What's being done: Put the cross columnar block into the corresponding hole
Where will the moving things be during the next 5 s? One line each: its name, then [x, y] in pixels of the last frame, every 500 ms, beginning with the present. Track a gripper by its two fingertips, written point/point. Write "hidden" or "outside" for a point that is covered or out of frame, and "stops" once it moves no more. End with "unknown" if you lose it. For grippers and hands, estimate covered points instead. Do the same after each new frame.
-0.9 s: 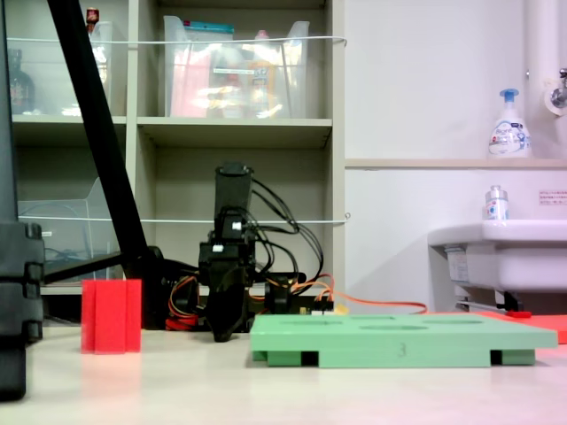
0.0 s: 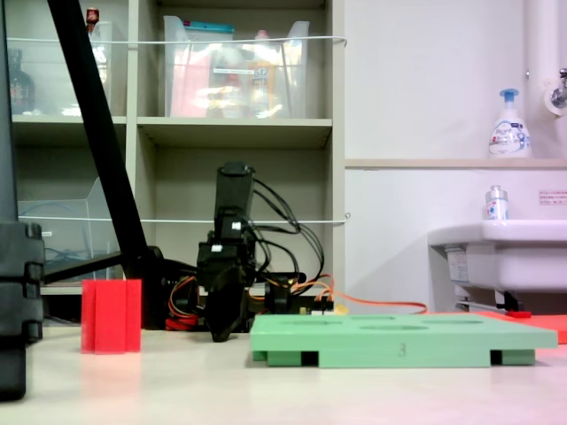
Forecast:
red cross-shaped block: [111, 316] [111, 316] [111, 316] [111, 316] [111, 316] [111, 316] [115, 315] [121, 314] [186, 281] [261, 263] [308, 273]
black robot gripper: [217, 340]/[223, 340] [163, 265]/[217, 290] [133, 220]/[193, 245] [74, 238]/[167, 263] [49, 277]/[159, 298] [62, 292]/[156, 316] [72, 294]/[157, 313] [81, 294]/[160, 307] [157, 260]/[226, 272] [233, 243]/[303, 252] [279, 255]/[348, 261]

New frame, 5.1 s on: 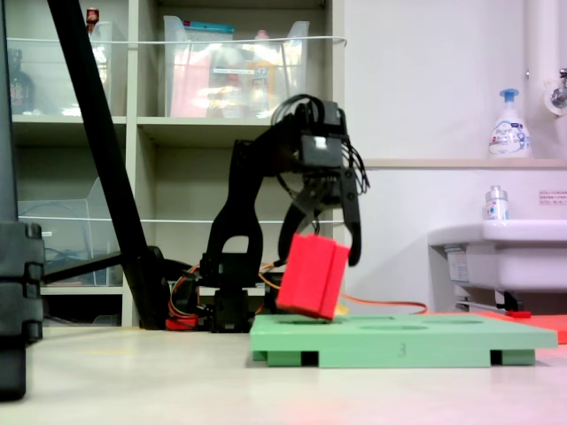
red cross-shaped block: [313, 276] [322, 282] [322, 282] [321, 278] [318, 273] [317, 281] [316, 296] [312, 307] [309, 315] stops
black robot gripper: [283, 258]/[353, 264] [292, 264]/[361, 271] [292, 264]/[361, 271] [291, 260]/[360, 265] [289, 257]/[357, 262] [288, 265]/[356, 270] [282, 269]/[356, 279] [265, 252]/[354, 275] [260, 214]/[342, 241] [283, 144]/[289, 148] [229, 275]/[236, 276]

